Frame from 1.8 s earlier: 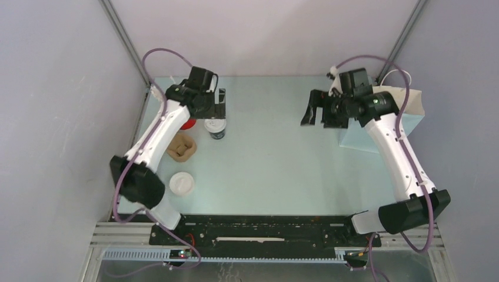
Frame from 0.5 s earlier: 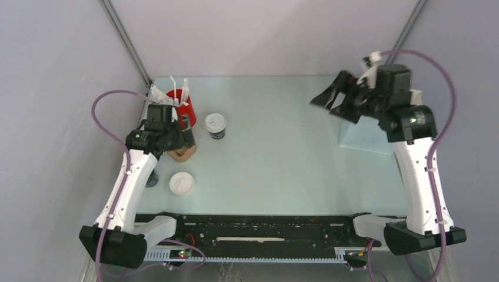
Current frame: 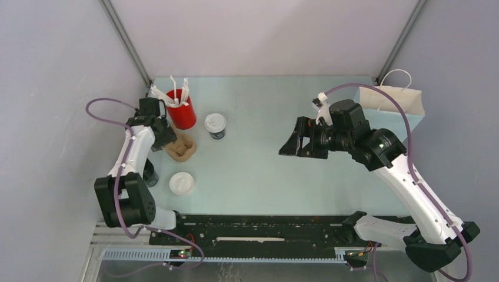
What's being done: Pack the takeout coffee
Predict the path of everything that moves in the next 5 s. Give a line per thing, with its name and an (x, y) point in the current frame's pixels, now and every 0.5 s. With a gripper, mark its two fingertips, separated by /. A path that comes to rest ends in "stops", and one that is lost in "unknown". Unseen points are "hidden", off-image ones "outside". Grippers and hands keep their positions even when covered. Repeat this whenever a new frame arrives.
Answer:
brown pulp cup carrier: (172, 140) (172, 140) (172, 140) (172, 138) (169, 133) (165, 129) (175, 116) (194, 107) (215, 122) (229, 137) (224, 135)
light blue paper bag: (381, 119) (381, 119) (381, 119) (381, 119) (381, 119) (381, 119) (381, 119) (381, 119) (380, 119) (380, 119) (330, 126)
robot's left gripper: (162, 148)/(172, 142) (166, 153)/(172, 150) (169, 155)/(174, 152) (168, 152)/(171, 150) (165, 146)/(168, 144) (163, 137)/(163, 137) (154, 132)/(154, 132) (188, 116)/(188, 116) (206, 134)/(206, 134) (207, 154)/(207, 154) (199, 153)/(199, 153)
robot's right gripper: (280, 152)/(298, 154) (285, 153)/(302, 154) (287, 155)/(305, 156) (288, 156)/(306, 157) (288, 156)/(306, 156) (288, 156)/(305, 157) (287, 156)/(304, 157) (303, 137)/(323, 140) (388, 90)/(403, 113) (399, 92)/(401, 109) (329, 92)/(329, 92)

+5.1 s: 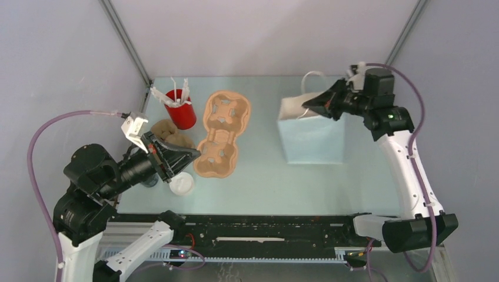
brown pulp cup carrier: (222, 133) (238, 119) (255, 114) (263, 118) (261, 122) (261, 123) (262, 123) (264, 134) (266, 143) stops
light blue paper bag: (312, 129) (278, 144) (261, 152) stops
robot's left gripper: (201, 150)/(201, 150) (212, 137)/(212, 137) (240, 123)/(240, 123) (245, 129)/(245, 129) (243, 131)/(243, 131) (243, 132)/(243, 132) (242, 132)/(242, 132) (239, 131)/(241, 131) (228, 130)/(245, 129) (232, 126)/(247, 126) (241, 126)/(241, 126)
robot's right gripper: (305, 104)/(305, 104) (299, 135)/(299, 135) (315, 110)/(335, 113) (275, 124)/(285, 101) (262, 132)/(267, 112) (257, 136)/(262, 114) (257, 131)/(261, 112) (261, 134)/(265, 119) (268, 128)/(279, 115) (268, 117)/(279, 111) (263, 129)/(271, 123)

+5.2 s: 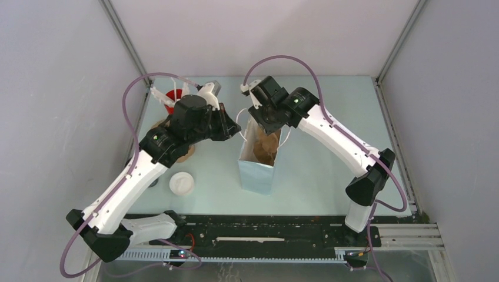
brown pulp cup carrier: (266, 145) (266, 146) (265, 147) (263, 152) (258, 160) (261, 163) (263, 165) (274, 162) (292, 154) (307, 149) (314, 150)
light blue paper bag: (260, 150) (260, 151) (260, 151) (259, 153) (256, 160) (259, 160) (261, 159) (272, 154) (289, 146) (306, 141) (318, 143)
robot's left gripper: (240, 128)/(240, 128) (240, 127)/(240, 127) (239, 130)/(239, 130) (238, 130)/(238, 130) (238, 132)/(238, 132) (237, 132)/(237, 132) (238, 134)/(238, 134) (240, 135)/(240, 135) (247, 132)/(247, 132) (252, 127)/(262, 125) (242, 131)/(260, 130)
robot's right gripper: (265, 130)/(272, 125) (268, 133)/(271, 130) (268, 130)/(268, 130) (263, 146)/(263, 146) (259, 155)/(259, 155) (258, 153)/(265, 136) (263, 121)/(287, 107) (285, 133)/(310, 129) (297, 124)/(297, 124) (315, 108)/(315, 108) (329, 108)/(350, 109)

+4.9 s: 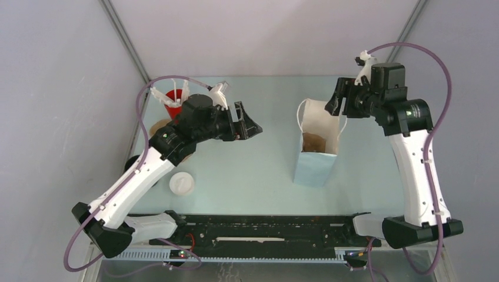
robot's left gripper: (245, 130)/(261, 129) (209, 132)/(231, 132) (157, 146)/(179, 144) (145, 164)/(166, 164) (149, 170)/(169, 171) (150, 170)/(170, 171) (151, 169)/(172, 170) stops
robot's right gripper: (326, 107)/(345, 108) (328, 114)/(354, 112) (228, 141)/(249, 130) (198, 136)/(217, 129) (200, 124)/(220, 117) (203, 121)/(222, 113) (206, 120)/(225, 113) stops

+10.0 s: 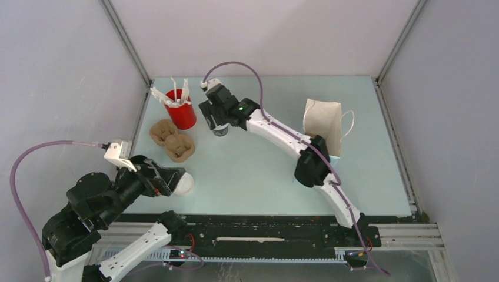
brown pulp cup carrier: (314, 150) (314, 150) (314, 150) (313, 150) (313, 150) hidden hidden (216, 184) (216, 180) (224, 156) (235, 134)
light blue paper bag: (319, 143) (319, 143) (319, 143) (318, 143) (317, 143) (249, 148) (221, 168) (215, 175) (216, 172) (228, 152) (243, 133)
black coffee cup with white lid: (219, 124) (277, 109) (348, 132) (349, 135) (349, 138) (291, 132) (257, 126) (254, 120) (261, 124) (271, 119) (280, 118)
robot's left gripper: (163, 165)/(185, 167) (185, 148)/(204, 148) (274, 125)/(292, 124) (308, 104)/(322, 105) (299, 108)/(299, 108) (249, 122)/(249, 122) (217, 140)/(222, 138) (163, 145)/(188, 136) (182, 152)/(190, 150) (196, 136)/(196, 136) (224, 98)/(224, 98)
robot's right gripper: (211, 121)/(226, 113) (277, 109)/(297, 101) (354, 132)/(373, 129) (369, 143)/(388, 141) (353, 137)/(373, 135) (286, 125)/(306, 119) (250, 120)/(269, 111) (253, 114)/(272, 103) (261, 123)/(279, 112) (272, 120)/(291, 108) (283, 120)/(301, 105)

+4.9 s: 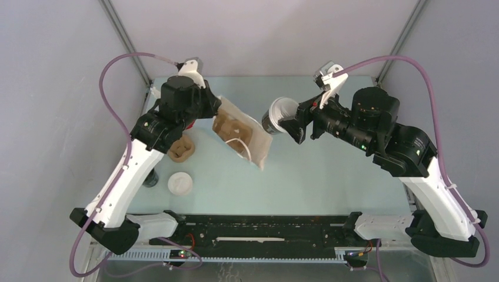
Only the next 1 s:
brown pulp cup carrier: (233, 133) (247, 139) (260, 145)
light blue paper bag: (242, 132) (254, 137) (266, 142)
black coffee cup with white lid: (280, 116) (283, 128) (285, 140)
robot's left gripper: (220, 101)/(220, 101) (237, 108)/(237, 108) (238, 126)/(238, 126)
robot's right gripper: (281, 119)/(299, 105) (288, 127)/(305, 109) (287, 150)/(298, 125)

